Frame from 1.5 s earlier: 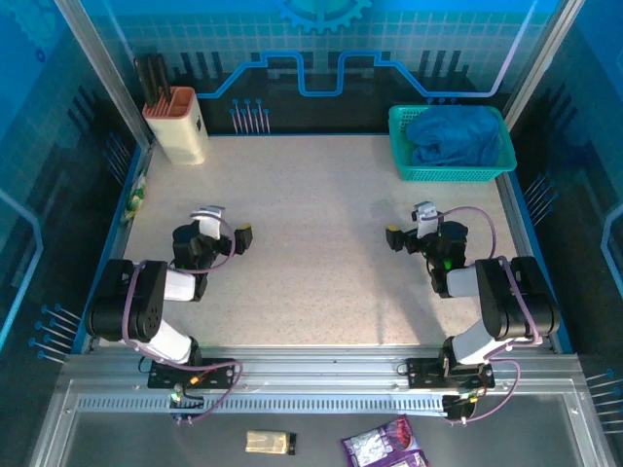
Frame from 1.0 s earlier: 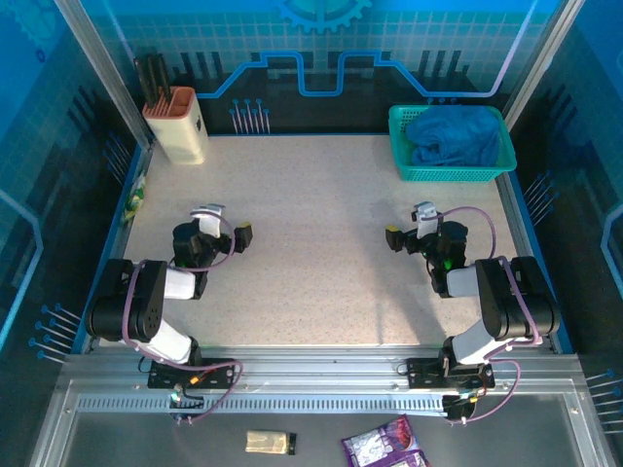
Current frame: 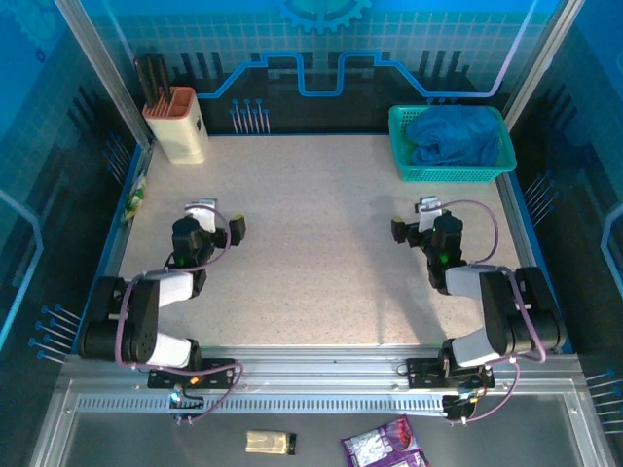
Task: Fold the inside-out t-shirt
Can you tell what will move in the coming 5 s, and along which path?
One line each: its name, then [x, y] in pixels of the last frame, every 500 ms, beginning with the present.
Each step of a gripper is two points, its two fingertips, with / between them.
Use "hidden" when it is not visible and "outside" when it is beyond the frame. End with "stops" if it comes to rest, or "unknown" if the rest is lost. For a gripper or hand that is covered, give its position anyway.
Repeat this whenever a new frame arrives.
blue t-shirt: [454, 136] [454, 136] [454, 136] [454, 136] [448, 137] [419, 140] [324, 193] [306, 227] [308, 233] stops
robot's left gripper: [206, 214]/[238, 216] [197, 193]/[230, 187] [193, 197]/[229, 193] [197, 212]/[232, 212] [198, 209]/[233, 208] [195, 201]/[231, 200] [203, 197]/[234, 192] [229, 206]/[259, 201] [242, 225]/[270, 219] [231, 230]/[258, 221] [202, 232]/[230, 218]
robot's right gripper: [399, 218]/[432, 212] [409, 158]/[444, 156] [424, 131]/[450, 137] [426, 137]/[444, 145] [434, 130]/[435, 131] [421, 98]/[422, 98] [328, 120]/[329, 120] [360, 194]/[370, 196] [336, 243]/[348, 242] [272, 272]/[285, 262] [257, 262]/[263, 255]

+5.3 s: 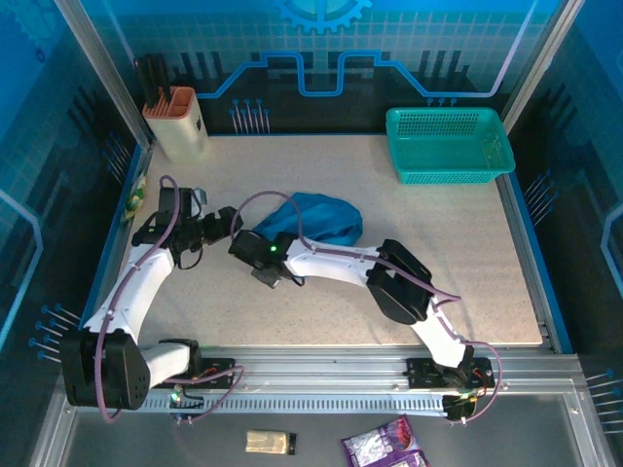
blue t-shirt: [308, 233] [319, 234] [330, 236] [332, 237] [332, 233] [338, 202] [342, 220] [331, 252] [331, 252] [326, 248] [320, 243]
robot's left gripper: [211, 234]/[237, 221] [243, 237]/[262, 231] [258, 257]/[271, 255] [269, 271]/[282, 270] [273, 260]/[273, 260] [203, 166]/[203, 166] [181, 158]/[181, 158] [212, 223]/[224, 217] [251, 241]/[268, 235] [260, 230]/[270, 227] [240, 219]/[240, 219]
robot's right gripper: [275, 264]/[276, 264] [351, 248]/[351, 248] [394, 252]/[395, 252] [390, 251]/[390, 251] [391, 243]/[391, 243] [462, 155]/[463, 155] [515, 144]/[516, 145] [430, 210]/[444, 212] [381, 255]/[395, 256] [338, 298]/[356, 296] [344, 288]/[344, 288]

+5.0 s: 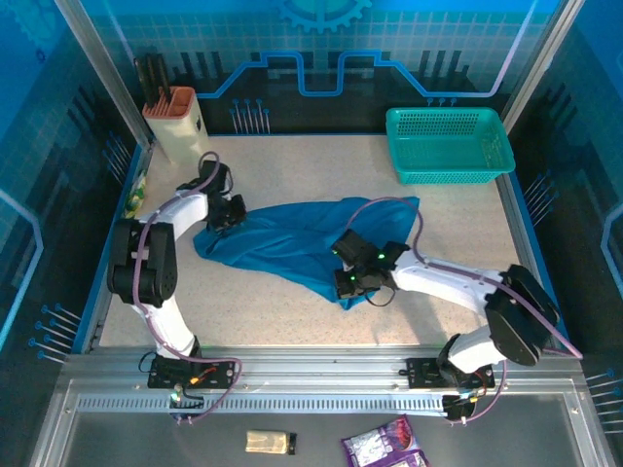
blue t-shirt: [320, 243] [317, 241] [313, 239] [311, 238] [311, 238] [308, 233] [328, 216] [341, 195] [332, 188] [295, 223] [274, 247]
robot's left gripper: [241, 220]/[241, 219] [229, 229]/[230, 229] [229, 229]/[230, 229] [229, 229]/[230, 229] [229, 229]/[230, 229] [225, 221]/[225, 221] [186, 159]/[186, 159] [202, 109]/[202, 109] [272, 97]/[272, 97] [249, 142]/[256, 136] [250, 188]/[260, 183]
robot's right gripper: [343, 289]/[344, 289] [383, 287]/[392, 287] [365, 282]/[376, 283] [364, 285]/[371, 287] [363, 290]/[369, 292] [379, 275]/[379, 275] [467, 216]/[468, 216] [490, 175]/[491, 175] [422, 151]/[422, 151] [272, 220]/[285, 211] [308, 283]/[313, 268]

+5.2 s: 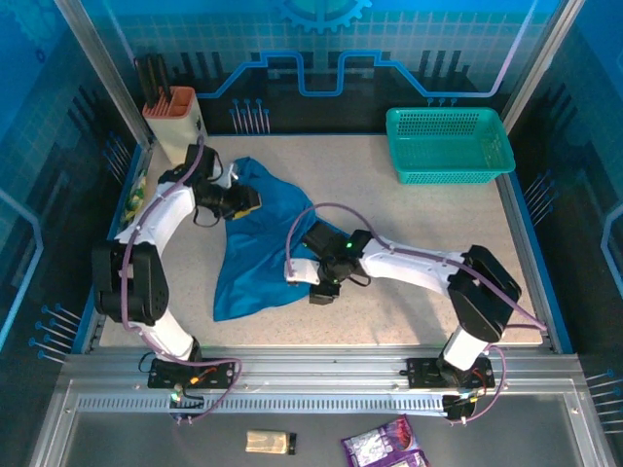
robot's left gripper: [250, 210]/[260, 205] [247, 229]/[257, 224] [249, 229]/[259, 224] [262, 234]/[273, 230] [275, 252]/[287, 250] [274, 260]/[286, 258] [274, 259]/[286, 257] [273, 259]/[286, 257] [277, 260]/[293, 259] [278, 253]/[305, 259] [273, 253]/[290, 258]
robot's right gripper: [313, 298]/[313, 283] [311, 297]/[308, 284] [309, 286]/[309, 285] [307, 279]/[307, 278] [311, 263]/[312, 259] [326, 277]/[330, 268] [326, 288]/[328, 273] [325, 276]/[326, 275] [325, 261]/[326, 261] [313, 246]/[313, 245] [317, 232]/[318, 232]

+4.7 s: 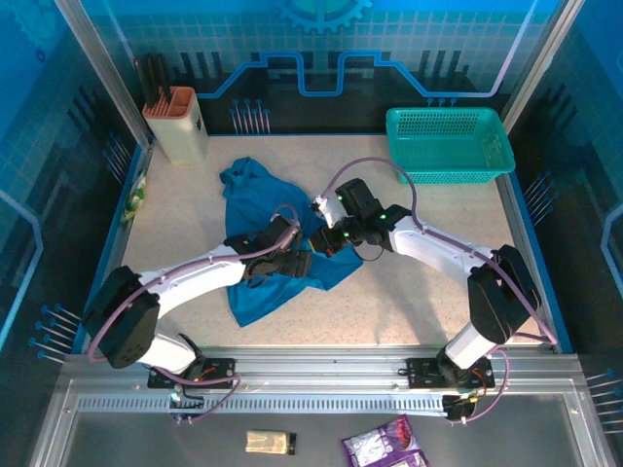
blue t-shirt: [280, 242] [282, 240] [284, 237] [289, 235] [294, 233] [300, 232] [289, 234] [280, 229] [281, 228] [311, 252] [309, 252]
robot's left gripper: [274, 254]/[302, 262] [282, 252]/[285, 253] [298, 220]/[299, 220] [288, 219]/[288, 219] [285, 225]/[286, 225] [286, 232]/[287, 232] [290, 231]/[291, 231] [296, 229]/[296, 230] [290, 219]/[291, 220] [262, 205]/[263, 205] [256, 225]/[257, 225]
robot's right gripper: [311, 244]/[311, 243] [323, 219]/[324, 219] [336, 233]/[344, 232] [307, 282]/[307, 281] [295, 218]/[297, 217] [328, 215]/[334, 213] [303, 273]/[307, 270] [266, 239]/[278, 231] [266, 249]/[284, 239] [324, 259]/[325, 259] [323, 221]/[323, 220]

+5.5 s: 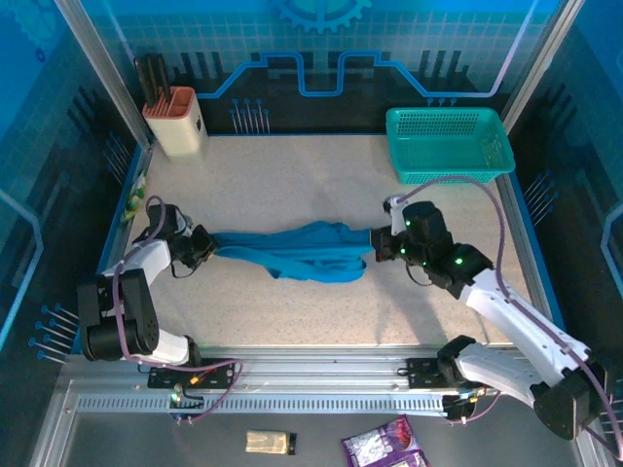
blue t-shirt: [307, 251] [305, 256] [304, 261] [304, 260] [307, 207] [320, 239] [329, 272] [333, 272] [344, 268] [355, 262] [349, 267]
robot's left gripper: [217, 246]/[217, 246] [223, 234]/[238, 225] [302, 238]/[322, 237] [322, 256]/[324, 256] [256, 179]/[256, 179] [245, 279]/[256, 274] [286, 249]/[305, 250] [302, 264]/[318, 271] [264, 237]/[264, 237] [316, 248]/[331, 255] [324, 263]/[330, 272]
robot's right gripper: [373, 232]/[374, 232] [363, 253]/[378, 253] [344, 250]/[360, 249] [352, 251]/[353, 251] [380, 175]/[381, 175] [387, 270]/[399, 273] [347, 258]/[362, 257] [357, 276]/[369, 274] [400, 247]/[401, 247] [372, 243]/[372, 243] [372, 241]/[372, 241]

